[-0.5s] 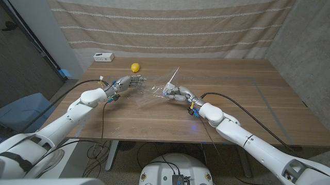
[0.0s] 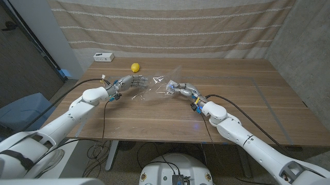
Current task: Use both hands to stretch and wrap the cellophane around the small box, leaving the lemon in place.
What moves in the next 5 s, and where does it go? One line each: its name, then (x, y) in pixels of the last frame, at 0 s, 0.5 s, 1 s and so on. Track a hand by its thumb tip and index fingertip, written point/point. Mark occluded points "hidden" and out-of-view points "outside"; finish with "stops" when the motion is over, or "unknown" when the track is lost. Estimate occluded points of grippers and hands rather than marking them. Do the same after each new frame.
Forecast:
clear cellophane sheet: (156, 85) (159, 81) (162, 78) (164, 76) (164, 75) (161, 75) (160, 76) (161, 76) (162, 78) (163, 79) (164, 80)
small white box: (172, 86) (174, 86) (176, 85) (177, 84) (178, 80) (177, 77) (175, 76) (174, 76) (173, 77) (173, 79) (173, 80)
left robot hand: (142, 76)/(148, 79) (145, 77)/(149, 80) (147, 77)/(149, 81) (149, 78)/(151, 83) (150, 78)/(152, 84) (150, 77)/(152, 84) (150, 77)/(153, 83) (150, 75)/(154, 82) (149, 74)/(154, 81) (148, 73)/(154, 81) (147, 71)/(153, 79)
right robot hand: (172, 90)/(170, 86) (174, 88)/(173, 83) (177, 85)/(176, 79) (179, 81)/(177, 76) (179, 74)/(177, 69) (176, 71)/(172, 65) (170, 71)/(168, 64) (168, 72)/(166, 65) (167, 74)/(166, 67) (167, 76)/(166, 70) (167, 77)/(166, 72)

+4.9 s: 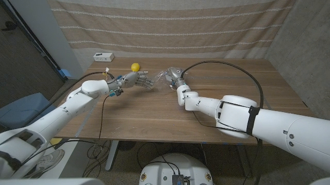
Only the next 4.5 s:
clear cellophane sheet: (163, 80) (166, 80) (168, 80) (169, 80) (167, 82) (164, 84) (163, 86) (167, 91) (170, 95) (171, 100)
left robot hand: (148, 72)/(154, 81) (143, 65)/(148, 72) (138, 58)/(143, 63) (135, 52)/(139, 56) (135, 53)/(140, 57) (135, 55)/(140, 59) (133, 57)/(138, 61) (129, 58)/(135, 61) (125, 57)/(131, 60) (121, 52)/(123, 56)
right robot hand: (167, 77)/(166, 72) (167, 79)/(166, 73) (167, 80)/(166, 75) (166, 81)/(166, 76) (165, 81)/(165, 76) (162, 80)/(164, 73) (159, 73)/(162, 64) (171, 63)/(169, 55) (182, 55)/(178, 47) (193, 54)/(193, 43)

